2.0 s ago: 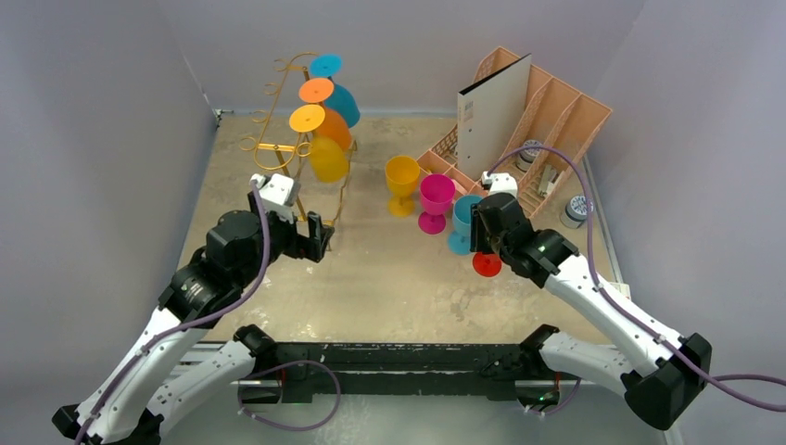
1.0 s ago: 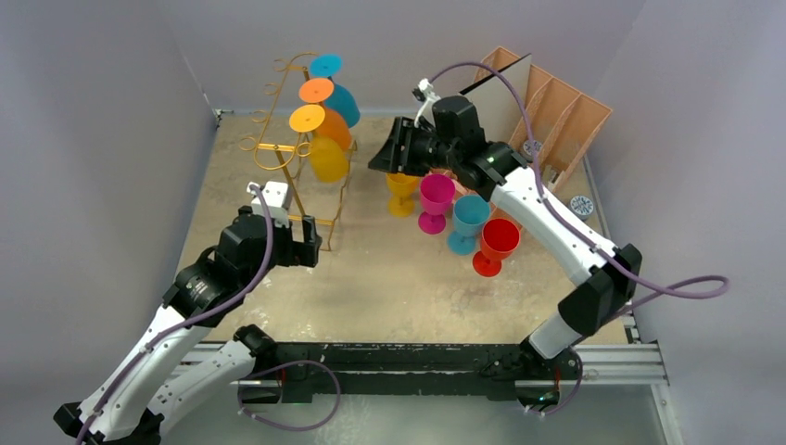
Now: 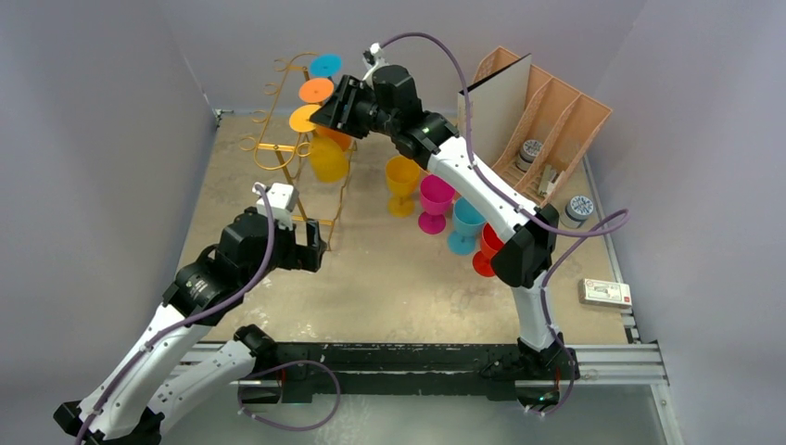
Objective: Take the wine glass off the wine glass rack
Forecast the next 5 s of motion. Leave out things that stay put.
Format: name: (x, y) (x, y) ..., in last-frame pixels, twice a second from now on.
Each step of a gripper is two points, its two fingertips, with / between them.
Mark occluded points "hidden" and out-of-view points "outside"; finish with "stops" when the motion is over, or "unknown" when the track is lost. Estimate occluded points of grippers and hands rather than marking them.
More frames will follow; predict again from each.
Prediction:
yellow wine glass: (322, 146) (323, 143) (318, 139) (322, 143) (321, 144) (318, 139) (319, 136) (326, 138) (338, 145) (361, 157) (381, 191)
robot's left gripper: (285, 235)/(325, 244) (283, 236)/(323, 245) (283, 236)/(323, 245) (284, 236)/(323, 245) (285, 235)/(324, 245) (285, 236)/(325, 245) (286, 236)/(325, 245) (286, 235)/(326, 244) (289, 235)/(327, 244) (300, 233)/(336, 240) (327, 217)/(357, 229)
robot's right gripper: (312, 118)/(326, 123) (317, 119)/(319, 119) (315, 119)/(315, 119) (319, 120)/(319, 120) (320, 120)/(320, 120) (322, 115)/(322, 115) (325, 111)/(325, 111) (331, 112)/(331, 112) (344, 122)/(344, 122) (361, 145)/(361, 145) (392, 190)/(392, 190)

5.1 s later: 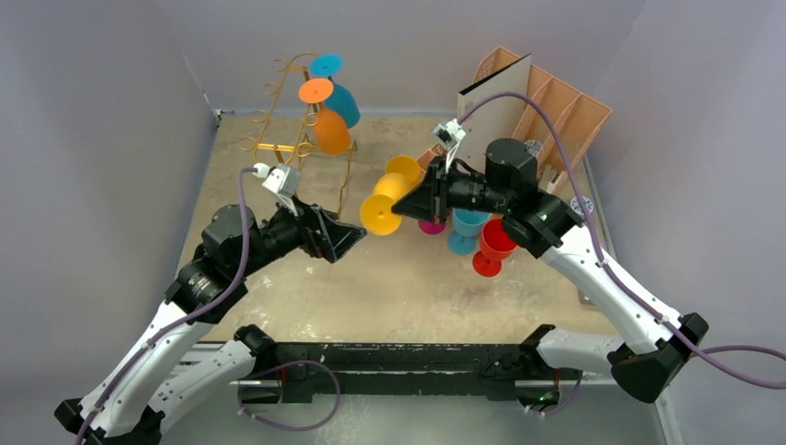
yellow wine glass: (386, 203) (389, 222) (388, 222) (380, 215) (388, 222) (392, 219) (382, 214) (377, 223) (375, 234) (379, 240) (383, 245)
robot's left gripper: (338, 214)/(365, 228) (371, 225)/(382, 239) (385, 240)/(388, 245) (387, 244)/(388, 245) (391, 248)/(392, 250) (393, 247)/(395, 251) (393, 247)/(393, 248) (379, 266)/(380, 268) (368, 290)/(368, 292) (367, 298)/(366, 300) (367, 300)/(366, 302)
robot's right gripper: (393, 205)/(393, 205) (397, 224)/(397, 224) (396, 226)/(396, 226) (395, 227)/(396, 225) (392, 229)/(392, 229) (392, 225)/(392, 225) (392, 228)/(394, 223) (395, 212)/(411, 195) (400, 192)/(417, 187) (390, 200)/(395, 201) (393, 209)/(394, 210)

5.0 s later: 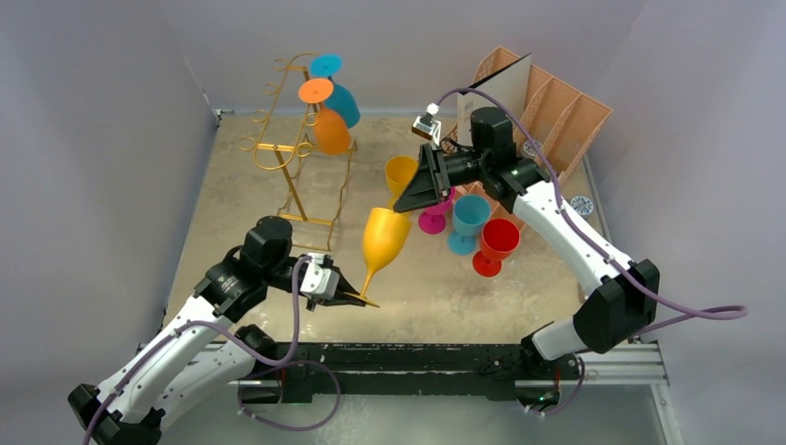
yellow wine glass: (383, 246) (385, 245) (390, 246) (391, 249) (390, 255) (404, 252) (430, 252) (451, 250) (460, 250) stops
robot's left gripper: (367, 300)/(366, 302) (368, 299)/(367, 302) (369, 299)/(368, 301) (369, 300)/(368, 303) (370, 286)/(363, 310) (361, 269)/(355, 314) (349, 224)/(366, 262) (336, 212)/(360, 247) stops
robot's right gripper: (394, 209)/(394, 211) (393, 212)/(393, 213) (397, 221)/(397, 221) (399, 225)/(399, 225) (398, 232)/(398, 232) (407, 237)/(407, 237) (424, 251)/(424, 251) (446, 253)/(446, 253) (449, 251)/(449, 251) (450, 257)/(450, 257) (449, 259)/(451, 257)

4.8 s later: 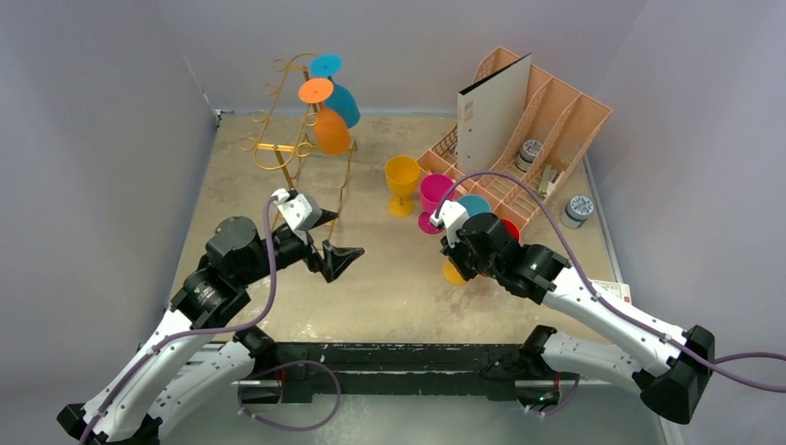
robot's left gripper: (340, 214)/(364, 248) (341, 215)/(364, 248) (338, 216)/(363, 249) (329, 222)/(355, 254) (317, 233)/(345, 262) (319, 235)/(347, 262) (322, 238)/(349, 265) stops
robot's right gripper: (450, 258)/(451, 258) (448, 261)/(454, 255) (436, 246)/(446, 236) (406, 209)/(425, 197) (357, 143)/(377, 143) (322, 96)/(339, 102) (324, 100)/(329, 102) (324, 96)/(327, 98) (325, 88)/(333, 93) (325, 87)/(331, 91) (326, 89)/(327, 89)

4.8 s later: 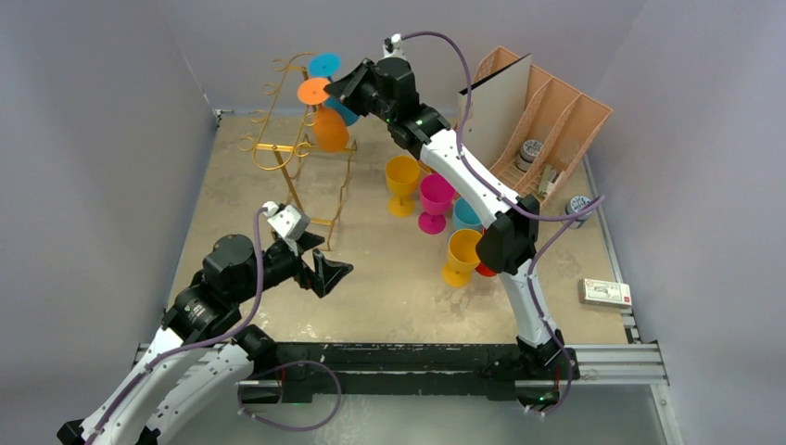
orange wine glass: (324, 117) (323, 114) (322, 115) (326, 113) (328, 108) (330, 109) (333, 109) (337, 109) (348, 112) (362, 135) (370, 181)
robot's left gripper: (326, 238)/(352, 264) (326, 239)/(352, 265) (327, 239)/(353, 264) (330, 240)/(356, 264) (331, 237)/(358, 261) (331, 237)/(358, 261) (331, 237)/(357, 261) (331, 237)/(357, 261) (331, 237)/(357, 261) (329, 234)/(356, 257) (311, 220)/(342, 240)
robot's right gripper: (327, 88)/(328, 90) (324, 90)/(324, 90) (327, 88)/(327, 88) (333, 88)/(333, 88) (335, 85)/(335, 85) (336, 85)/(336, 85) (338, 85)/(338, 85) (342, 83)/(342, 83) (352, 85)/(352, 85) (371, 113)/(371, 113) (377, 176)/(377, 176)

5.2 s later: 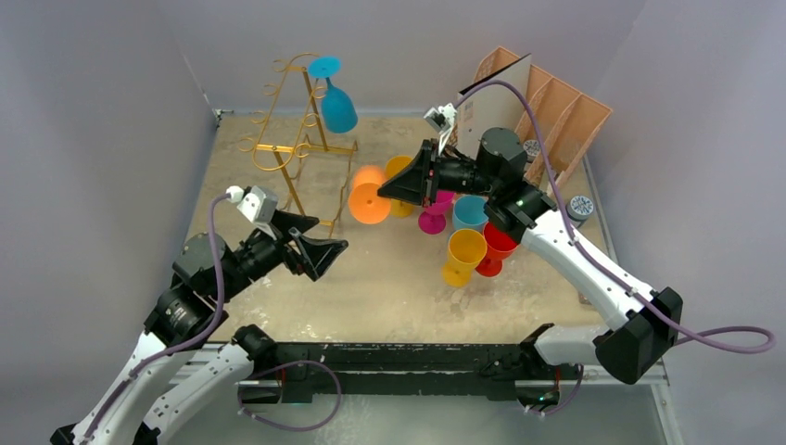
orange wine glass: (370, 197) (367, 208) (361, 200) (371, 204) (382, 214) (383, 206) (378, 202) (373, 203) (377, 214) (370, 216) (371, 229)
robot's left gripper: (320, 218)/(347, 239) (356, 220)/(366, 230) (362, 222)/(364, 223) (372, 230)/(373, 231) (375, 228)/(379, 235) (384, 229)/(391, 236) (388, 227)/(389, 228) (386, 228)/(386, 229) (383, 255)/(383, 257) (369, 265)/(370, 267) (361, 284)/(361, 286)
robot's right gripper: (379, 189)/(379, 189) (379, 204)/(379, 204) (378, 203)/(378, 203) (380, 212)/(379, 209) (384, 214)/(384, 214) (384, 207)/(384, 207) (384, 206)/(384, 206) (383, 208)/(383, 204) (396, 201)/(404, 185) (402, 202)/(421, 190) (387, 205)/(400, 196)

